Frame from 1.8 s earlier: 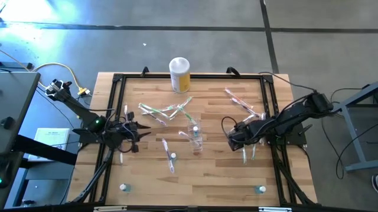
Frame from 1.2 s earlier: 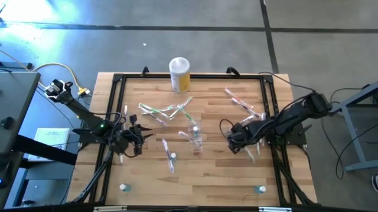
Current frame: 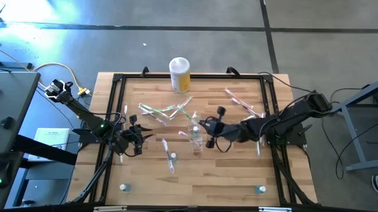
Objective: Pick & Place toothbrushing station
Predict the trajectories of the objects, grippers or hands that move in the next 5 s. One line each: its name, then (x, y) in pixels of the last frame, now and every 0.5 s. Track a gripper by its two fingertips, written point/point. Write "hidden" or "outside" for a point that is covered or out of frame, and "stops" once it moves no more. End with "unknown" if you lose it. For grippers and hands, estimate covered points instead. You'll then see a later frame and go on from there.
green wrapped toothbrush: (195, 123) (196, 112) (196, 108) (194, 110) (194, 111) (194, 112) (192, 111) stops
robot's right gripper: (198, 122)/(199, 121) (196, 110)/(196, 110) (193, 107)/(193, 107) (193, 109)/(193, 109) (193, 111)/(194, 110) (193, 113)/(194, 112) (193, 116)/(195, 110) (202, 135)/(201, 126) (224, 161)/(221, 153) (222, 164)/(218, 154) (230, 169)/(230, 161)

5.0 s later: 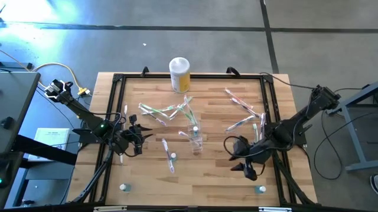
robot's right gripper: (230, 169)/(230, 161) (240, 176)/(244, 172) (256, 179)/(264, 178) (260, 186)/(269, 185) (259, 187)/(267, 186) (258, 187)/(267, 186) (257, 190)/(265, 189) (257, 193)/(266, 192) (260, 191)/(264, 191) (253, 183)/(256, 182) (236, 156)/(238, 153)

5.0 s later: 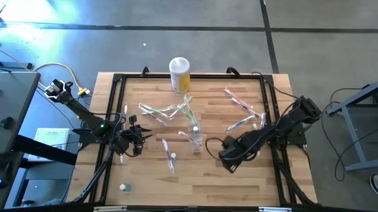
small teal mouthwash bottle: hidden hidden hidden (193, 137) (192, 137) (190, 139) (188, 140) (188, 140) (187, 141) (185, 143) (184, 143)
robot's left gripper: (152, 131)/(152, 135) (153, 132)/(153, 135) (159, 132)/(160, 136) (167, 123)/(168, 127) (173, 133)/(173, 138) (183, 135)/(182, 148) (189, 135)/(189, 148) (191, 137)/(191, 147) (191, 140)/(191, 144) (190, 141)/(190, 145) (185, 142)/(185, 146)
robot's right gripper: (236, 156)/(238, 153) (222, 133)/(224, 130) (210, 130)/(212, 126) (202, 135)/(203, 131) (198, 140)/(198, 136) (196, 139)/(196, 135) (195, 141)/(196, 137) (195, 141)/(196, 137) (195, 143)/(195, 138) (195, 148)/(195, 142) (191, 147)/(192, 143)

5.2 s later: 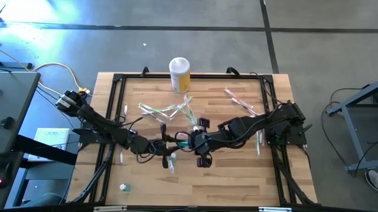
small teal mouthwash bottle: (184, 144) (183, 144) (182, 144) (182, 144) (187, 142) (197, 138) hidden hidden hidden hidden hidden
robot's left gripper: (185, 142)/(185, 146) (184, 142)/(184, 145) (184, 142)/(185, 146) (184, 142)/(184, 145) (183, 137)/(184, 149) (181, 134)/(182, 150) (177, 135)/(177, 151) (165, 141)/(161, 157) stops
robot's right gripper: (191, 149)/(191, 143) (188, 154)/(188, 141) (187, 152)/(187, 143) (187, 148)/(187, 144) (191, 149)/(191, 145) (208, 136)/(209, 132) (204, 136)/(204, 133) stops

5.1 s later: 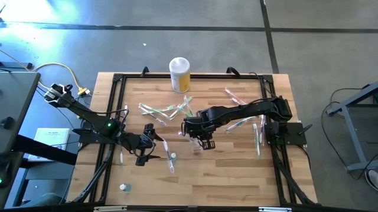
robot's right gripper: (203, 135)/(202, 132) (202, 133)/(202, 130) (203, 135)/(202, 132) (202, 135)/(202, 131) (201, 135)/(200, 131) (201, 135)/(201, 131) (201, 129)/(201, 128) (214, 128)/(214, 128) (228, 114)/(228, 114) (242, 102)/(242, 101) (241, 105)/(247, 101)

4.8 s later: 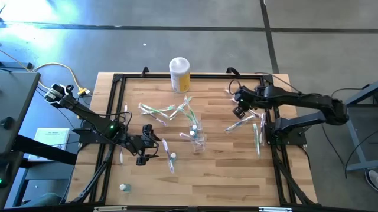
pink wrapped toothbrush: (246, 108) (246, 108) (246, 108) (243, 112) (236, 112) (219, 132) (200, 157) (201, 141) (199, 140) (194, 143) (193, 147)
robot's left gripper: (161, 141)/(159, 156) (161, 141)/(159, 156) (161, 141)/(159, 156) (161, 141)/(159, 156) (161, 141)/(159, 156) (161, 140)/(159, 155) (162, 140)/(161, 155) (162, 141)/(161, 155) (163, 141)/(161, 156) (163, 142)/(162, 156) (169, 149)/(166, 164)
robot's right gripper: (241, 103)/(244, 101) (242, 105)/(249, 101) (238, 109)/(244, 105) (238, 111)/(240, 109) (230, 108)/(230, 107) (214, 128)/(214, 127) (199, 156)/(199, 155) (201, 141)/(201, 140) (199, 141)/(199, 140) (199, 142)/(199, 135) (200, 147)/(199, 137)

